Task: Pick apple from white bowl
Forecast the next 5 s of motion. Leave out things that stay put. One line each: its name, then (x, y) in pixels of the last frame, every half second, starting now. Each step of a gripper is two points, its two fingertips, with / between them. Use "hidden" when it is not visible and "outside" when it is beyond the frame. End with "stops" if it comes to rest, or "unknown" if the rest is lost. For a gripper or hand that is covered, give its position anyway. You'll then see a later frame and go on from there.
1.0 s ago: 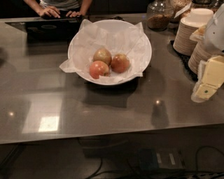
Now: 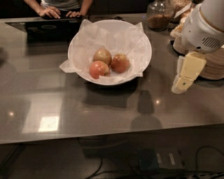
robot gripper: (176, 91)/(172, 34) (171, 88)/(167, 33) (164, 86)/(162, 31) (154, 82)/(152, 29) (142, 75)/(138, 26) (141, 59)/(134, 11) (138, 56)/(132, 13) (135, 58)/(130, 23) (131, 61)/(127, 33) (127, 57)/(125, 38) (127, 63)/(124, 37)

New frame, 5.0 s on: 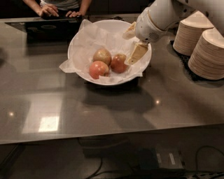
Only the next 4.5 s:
dark red apple: (120, 63) (120, 63) (120, 63) (120, 63) (120, 63) (120, 63) (119, 63) (122, 57) (124, 49) (126, 44)
yellowish apple: (102, 57) (102, 57) (102, 57) (102, 57) (102, 57) (102, 57) (103, 57) (105, 58) (109, 58) (108, 58)
robot gripper: (127, 63)/(124, 37) (125, 67)/(122, 40) (122, 69)/(120, 45) (119, 71)/(117, 50) (117, 72)/(116, 52) (117, 72)/(116, 52) (117, 72)/(116, 53) (120, 66)/(118, 46) (123, 59)/(119, 37) (127, 54)/(121, 31)

